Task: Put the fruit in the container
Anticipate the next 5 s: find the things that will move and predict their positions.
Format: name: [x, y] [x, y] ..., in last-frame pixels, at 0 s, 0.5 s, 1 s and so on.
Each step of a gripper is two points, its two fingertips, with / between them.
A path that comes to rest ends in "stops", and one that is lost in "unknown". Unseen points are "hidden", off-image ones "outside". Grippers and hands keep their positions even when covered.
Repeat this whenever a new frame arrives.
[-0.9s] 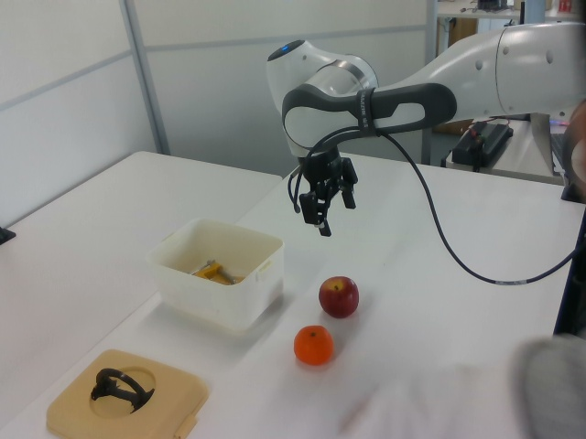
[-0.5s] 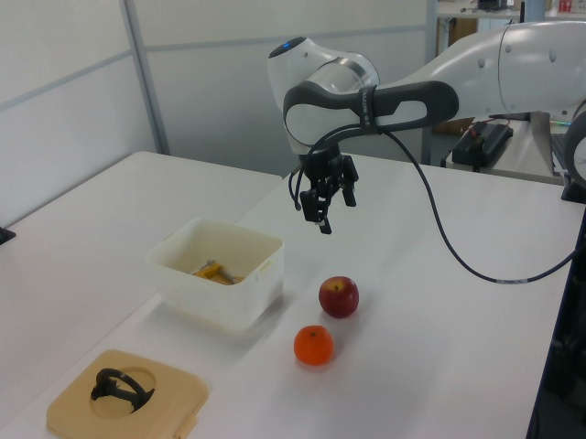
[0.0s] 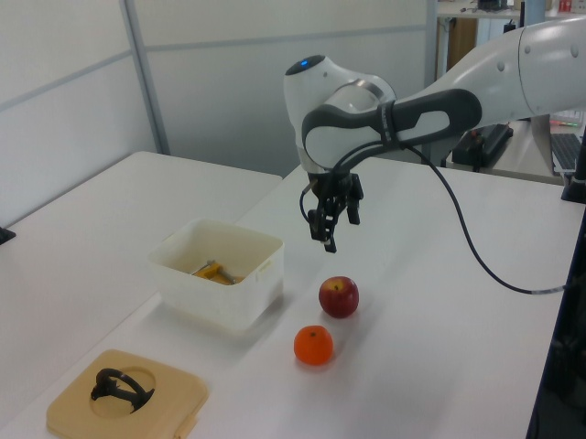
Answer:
red apple: [339, 297] [339, 297] [338, 297] [331, 284] [304, 243] [257, 213] [243, 240] [254, 273] [250, 275] stops
gripper: [355, 225]/[333, 250] [349, 266]/[330, 293] [355, 279]/[338, 309] [347, 281]/[334, 309] [324, 228]/[305, 251] [275, 210]/[250, 228] [261, 237]/[235, 254] [294, 239]/[266, 262] [330, 288]/[311, 321] [337, 323]/[324, 361] [323, 330]/[310, 367]

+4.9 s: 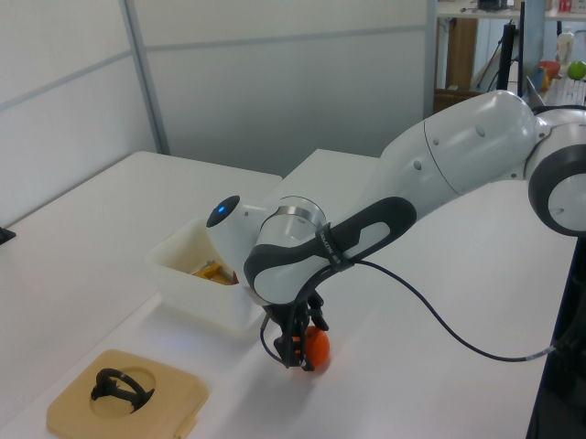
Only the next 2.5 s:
orange: [310, 347] [308, 343] [285, 273] [249, 250] hidden hidden
gripper: [325, 331]/[311, 369] [321, 331]/[311, 361] [301, 267]/[285, 293] [262, 237]/[241, 257] [258, 239]/[232, 263] [297, 224]/[272, 249]

